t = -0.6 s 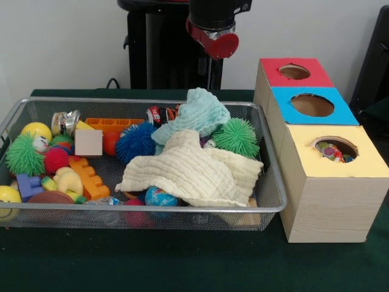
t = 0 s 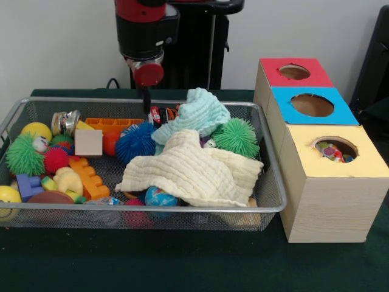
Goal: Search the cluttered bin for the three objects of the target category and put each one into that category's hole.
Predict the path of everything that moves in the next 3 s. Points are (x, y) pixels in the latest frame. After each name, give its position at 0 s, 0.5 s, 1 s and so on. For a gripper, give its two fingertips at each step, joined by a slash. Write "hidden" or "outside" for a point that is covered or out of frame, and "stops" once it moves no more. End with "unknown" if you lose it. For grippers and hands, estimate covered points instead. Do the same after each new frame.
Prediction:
gripper: (145, 107)/(139, 95) (133, 114)/(126, 102) (110, 127)/(103, 115) (78, 139)/(71, 128) (56, 153)/(48, 141) (54, 165)/(45, 153) (51, 161)/(51, 161)

